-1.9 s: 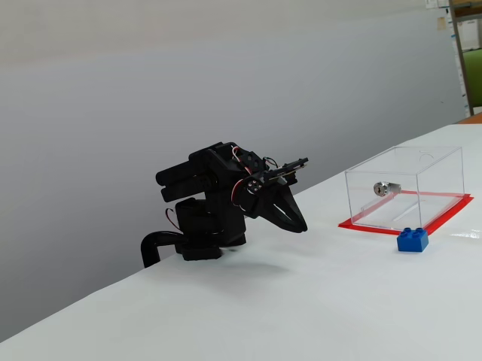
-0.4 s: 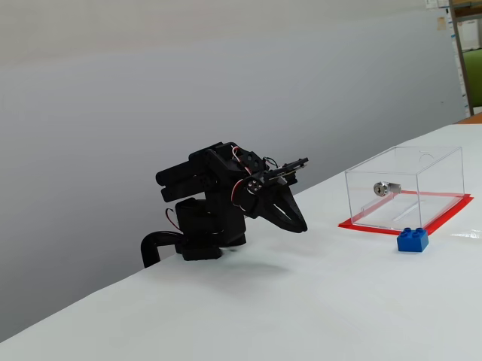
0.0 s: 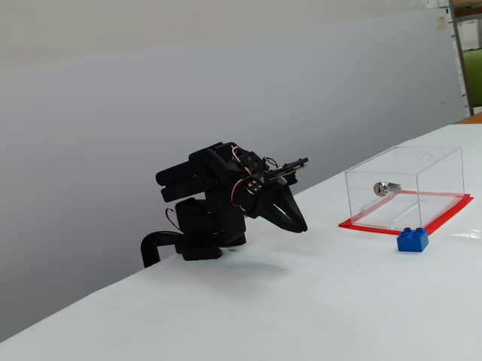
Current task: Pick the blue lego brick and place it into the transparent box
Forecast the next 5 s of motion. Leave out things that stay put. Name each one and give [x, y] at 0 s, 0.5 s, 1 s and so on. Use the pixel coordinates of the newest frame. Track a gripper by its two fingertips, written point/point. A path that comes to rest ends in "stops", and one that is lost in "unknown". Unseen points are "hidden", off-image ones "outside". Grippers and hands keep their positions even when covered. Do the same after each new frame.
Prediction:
gripper: [302, 245]/[301, 245] [302, 245]/[301, 245] [302, 245]/[301, 245] [302, 245]/[301, 245] [302, 245]/[301, 245] [306, 226]/[306, 226] [327, 195]/[326, 195] [355, 208]/[343, 218] [375, 211]/[366, 221] [393, 212]/[387, 222] [400, 217]/[396, 228]

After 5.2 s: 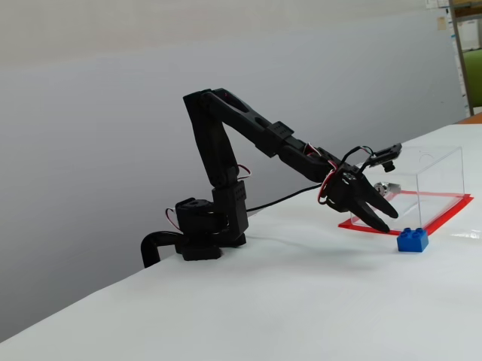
blue lego brick: [413, 240] [413, 240] [413, 240] [413, 240] [413, 240] [413, 240] [413, 239] [410, 240] [415, 224] [418, 150] [403, 87]
gripper: [400, 220]/[396, 230] [404, 221]/[401, 231] [413, 226]/[410, 237] [422, 231]/[420, 242] [422, 233]/[421, 244] [422, 236]/[420, 247] [422, 236]/[421, 242] [418, 239]/[417, 245] [423, 221]/[422, 227] [425, 145]/[424, 149] [404, 81]/[406, 82]

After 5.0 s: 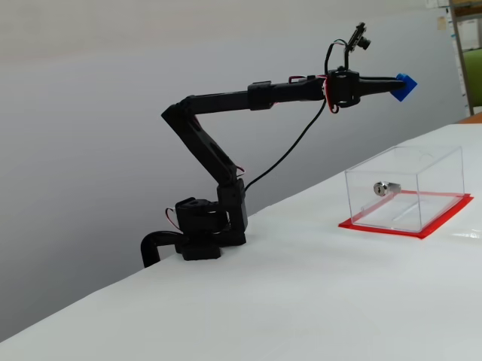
blue lego brick: [403, 87] [398, 109] [400, 119] [413, 198] [428, 200] stops
gripper: [404, 81]/[406, 82] [398, 111]/[403, 112] [398, 113]/[403, 115] [396, 124]/[405, 127] [398, 108]/[406, 111] [374, 74]/[374, 74] [331, 90]/[331, 90] [319, 175]/[319, 175] [314, 215]/[314, 215] [306, 237]/[306, 237] [300, 246]/[300, 246]

